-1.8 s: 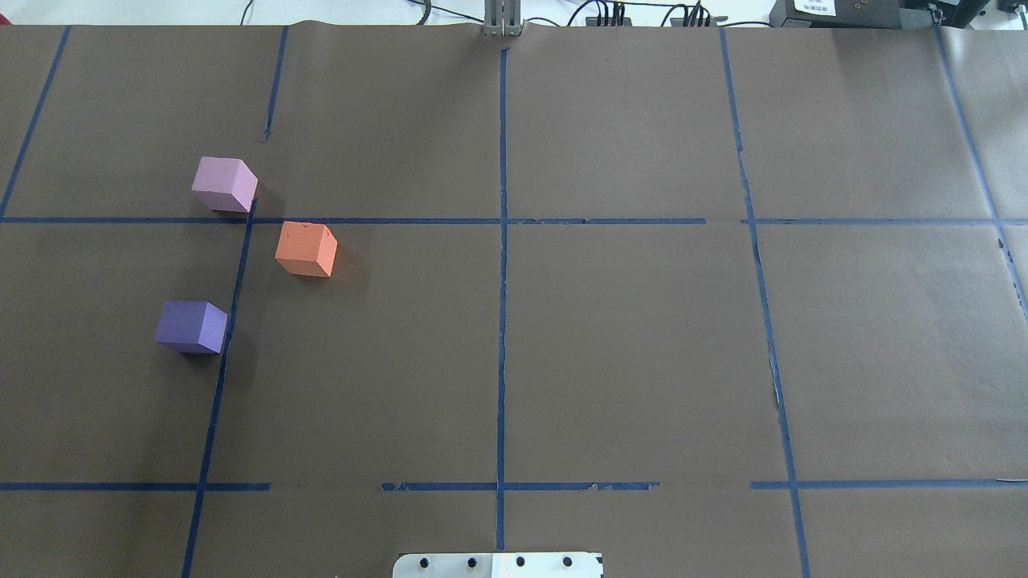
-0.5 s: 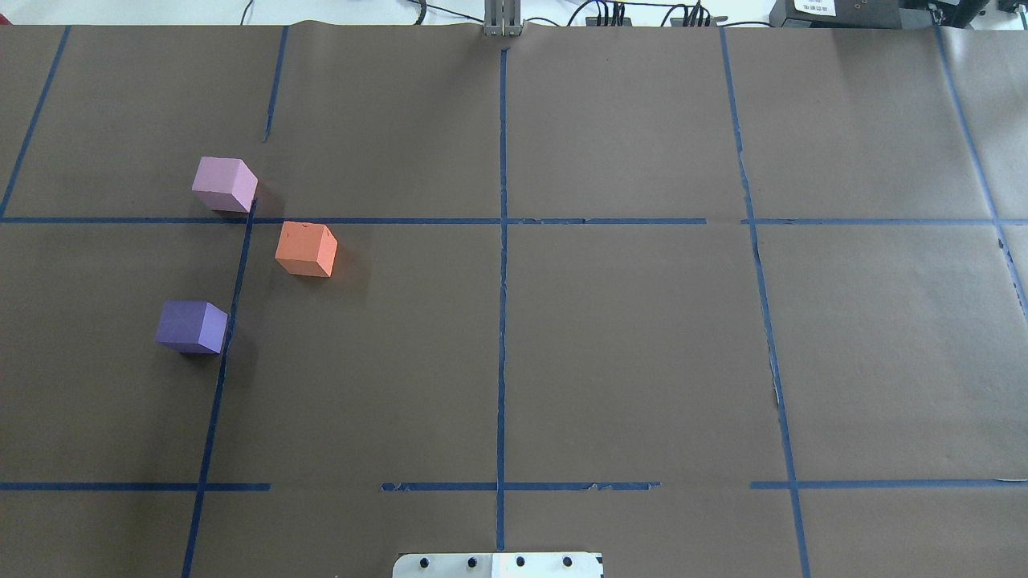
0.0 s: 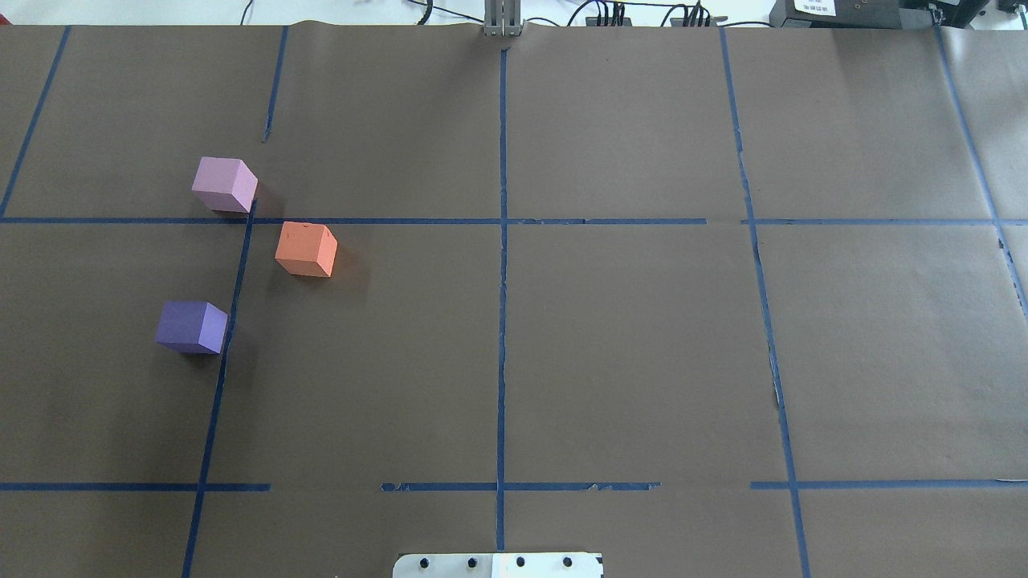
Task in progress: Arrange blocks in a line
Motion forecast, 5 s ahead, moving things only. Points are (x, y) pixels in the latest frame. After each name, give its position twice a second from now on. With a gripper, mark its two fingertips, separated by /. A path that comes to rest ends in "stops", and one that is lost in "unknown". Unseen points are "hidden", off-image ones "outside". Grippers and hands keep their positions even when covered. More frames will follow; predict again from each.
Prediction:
orange block: (307, 249) (307, 249) (307, 249) (307, 249) (307, 249) (307, 249) (307, 249) (307, 249) (307, 248) (292, 230) (237, 221)
robot's left gripper: outside outside/(14, 214) (90, 204)/(149, 204) (177, 205)/(237, 208) (239, 225)/(297, 230) (264, 230)/(321, 232) (272, 244)/(328, 244) (276, 253)/(332, 254) (282, 258)/(334, 259) (281, 241)/(318, 241) (218, 222)/(256, 221)

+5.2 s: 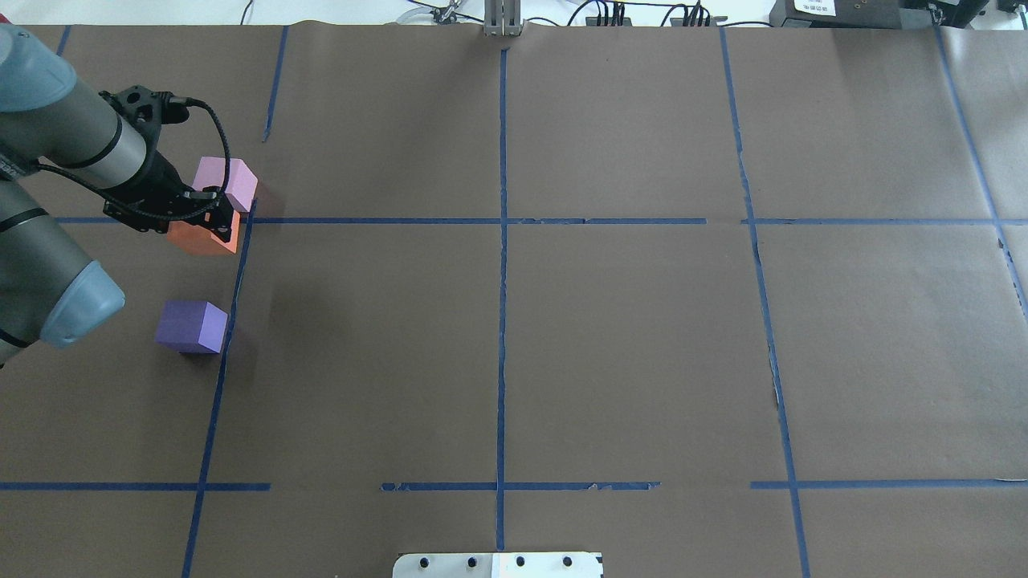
orange block: (204, 230) (182, 251) (189, 254) (202, 257) stops
robot's left gripper: (188, 238)/(226, 237) (163, 261)/(201, 261) (171, 261)/(207, 262) (186, 267)/(221, 268) (187, 269)/(223, 271) (189, 271)/(224, 273) (186, 271)/(228, 273) (175, 269)/(232, 272) (168, 258)/(225, 260) (152, 235)/(211, 235) (82, 205)/(147, 201)

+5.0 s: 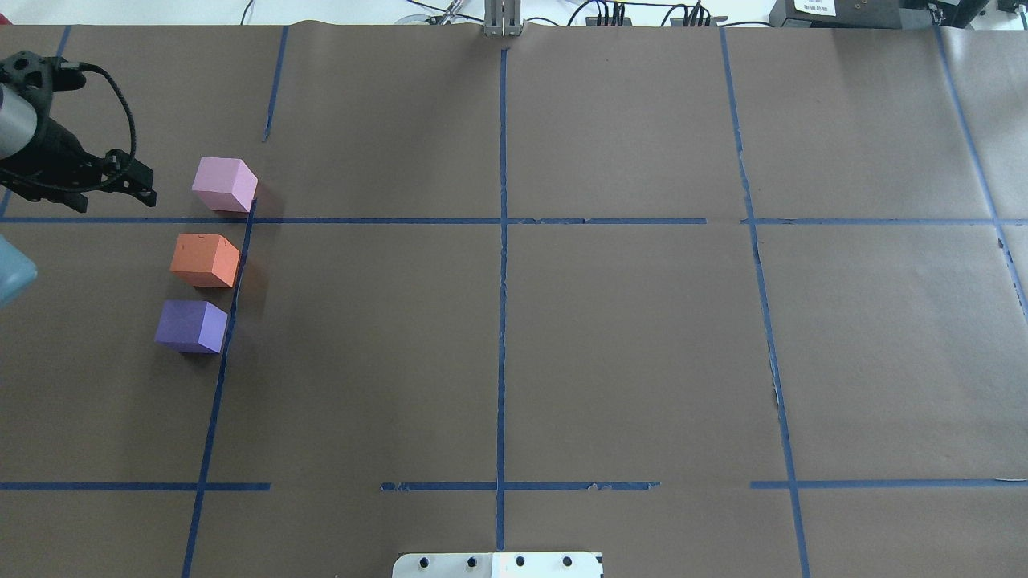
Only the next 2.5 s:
robot's left gripper: (87, 206)/(151, 202) outside outside outside outside outside

